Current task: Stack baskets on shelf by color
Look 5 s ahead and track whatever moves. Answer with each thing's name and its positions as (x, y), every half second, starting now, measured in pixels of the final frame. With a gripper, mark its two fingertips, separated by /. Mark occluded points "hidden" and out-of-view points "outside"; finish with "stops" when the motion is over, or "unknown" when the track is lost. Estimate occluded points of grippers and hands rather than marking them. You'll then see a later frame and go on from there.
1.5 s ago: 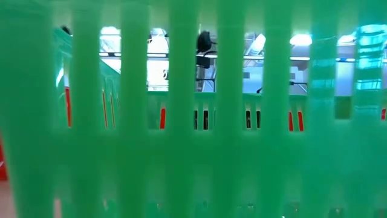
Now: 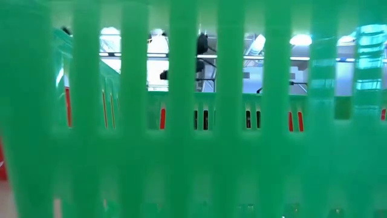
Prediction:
left gripper: (178, 102)/(192, 102) (179, 101)/(193, 101) (181, 100)/(195, 100) (182, 103)/(196, 103) (183, 111)/(197, 111) (192, 106)/(196, 106) (187, 86)/(192, 85) (173, 67)/(178, 65) outside outside (101, 51)/(110, 49)
right gripper: outside outside outside outside outside outside outside outside outside (292, 70)/(299, 72) (270, 92)/(283, 94)

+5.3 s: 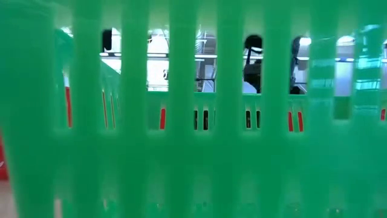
red plastic basket: (269, 123) (237, 96) hidden hidden (183, 61) (180, 66) (177, 71) (176, 77) (178, 84) (180, 92) (175, 86)
left gripper: (100, 52)/(109, 50) (100, 52)/(109, 50) (100, 52)/(109, 50) (102, 53)/(111, 50) (105, 53)/(116, 51) (127, 53)/(137, 50) (148, 53)/(158, 49) (162, 58)/(171, 52) (164, 68)/(173, 62) (166, 79)/(174, 73) (163, 74)/(168, 70)
right gripper: (257, 111)/(272, 113) (252, 86)/(259, 87) outside outside (198, 64)/(200, 66) (194, 70)/(197, 72) (191, 76)/(194, 79) (188, 82)/(191, 84) (187, 87)/(190, 89) (186, 91)/(189, 94) (181, 83)/(188, 89)

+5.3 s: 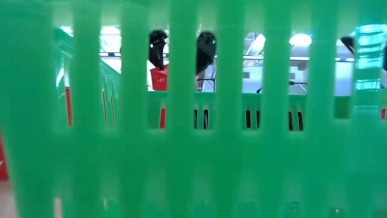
red plastic basket: (171, 83) (166, 79) (164, 80) (165, 94) (165, 87) (164, 83) (167, 61) (170, 78) (172, 98) (173, 105) hidden
left gripper: (161, 70)/(164, 69) (154, 73)/(157, 72) (148, 73)/(151, 73) (151, 89)/(154, 89) (151, 82)/(154, 82) (145, 75)/(148, 75) (151, 50)/(154, 50) (163, 62)/(166, 62) (171, 82)/(175, 82) (173, 94)/(177, 94) (174, 100)/(179, 100)

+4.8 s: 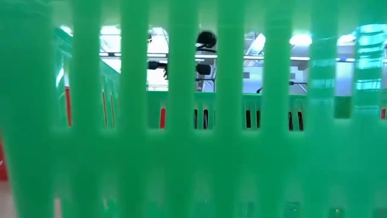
left gripper: (174, 99)/(178, 99) (173, 103)/(181, 103) (173, 107)/(187, 107) (178, 107)/(191, 107) (184, 107)/(195, 106) (188, 107)/(195, 106) (196, 89)/(201, 88) (157, 53)/(160, 53) outside outside (104, 43)/(108, 43)
right gripper: outside outside outside outside outside outside outside outside (238, 58)/(243, 60) (209, 77)/(213, 79) (189, 70)/(193, 73)

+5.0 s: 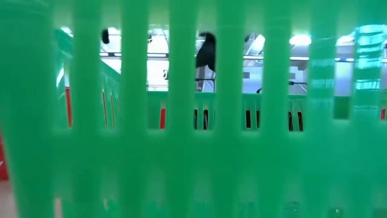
left gripper: (104, 43)/(108, 43) (119, 41)/(122, 40) stops
right gripper: (189, 70)/(193, 73) (186, 73)/(190, 76) (187, 99)/(196, 102) (175, 97)/(183, 101) (162, 94)/(170, 99) (161, 94)/(167, 99) (163, 96)/(167, 99) (161, 93)/(165, 95) (157, 79)/(160, 81) (204, 94)/(209, 95) (202, 95)/(207, 96)

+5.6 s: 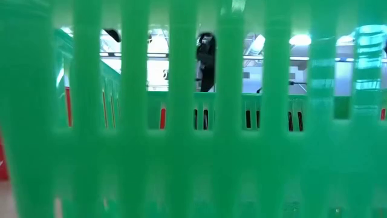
right gripper: (199, 95)/(205, 96) (227, 95)/(235, 97) (235, 105)/(243, 107) (236, 105)/(243, 107) (237, 105)/(244, 107) (239, 105)/(244, 107) outside outside outside outside (279, 75)/(287, 76)

